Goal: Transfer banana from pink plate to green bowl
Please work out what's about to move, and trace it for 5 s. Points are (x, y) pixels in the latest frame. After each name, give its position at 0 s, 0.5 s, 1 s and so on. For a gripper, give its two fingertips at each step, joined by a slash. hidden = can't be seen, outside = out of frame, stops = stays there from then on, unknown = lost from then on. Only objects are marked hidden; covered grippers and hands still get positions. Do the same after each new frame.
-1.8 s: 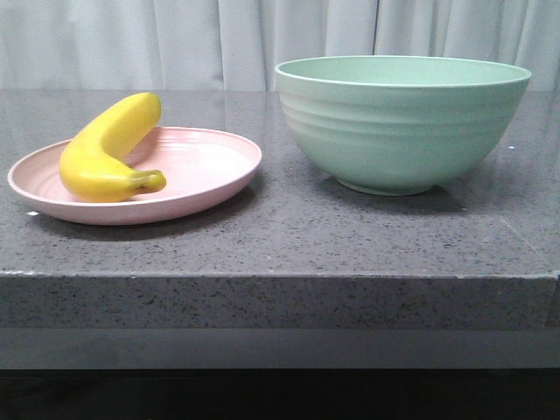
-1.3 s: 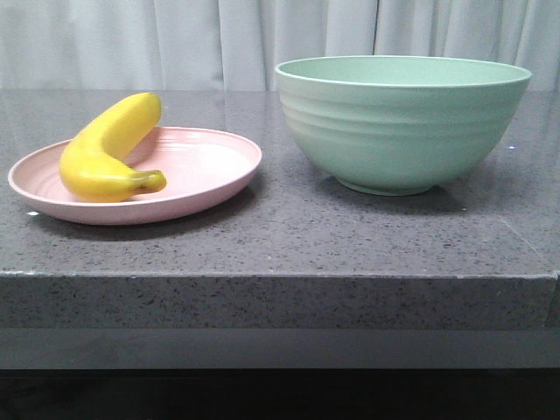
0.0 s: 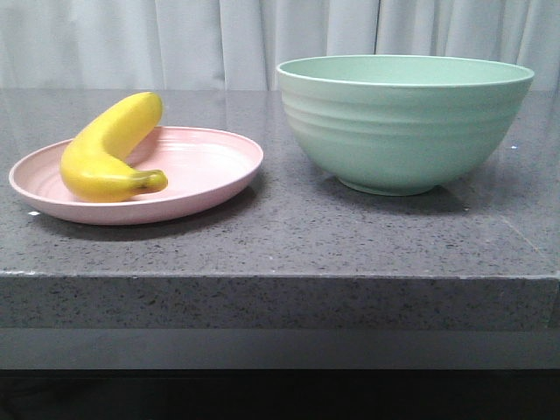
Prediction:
yellow banana: (109, 149) (109, 149) (109, 149) (109, 149) (114, 153) (159, 107) (221, 38) (248, 9) (247, 9) (246, 12) (247, 17)
left gripper: outside outside (39, 90)/(0, 94) (146, 161)/(52, 165) (134, 163)/(60, 161) outside outside outside outside outside outside

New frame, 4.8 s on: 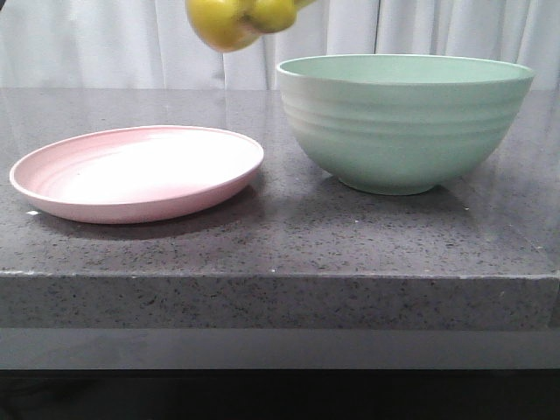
yellow banana: (245, 16) (251, 19) hidden hidden (376, 80) (368, 98) stops
right gripper: outside outside outside outside (347, 31)/(389, 23) (346, 39)/(381, 37) outside outside outside outside outside

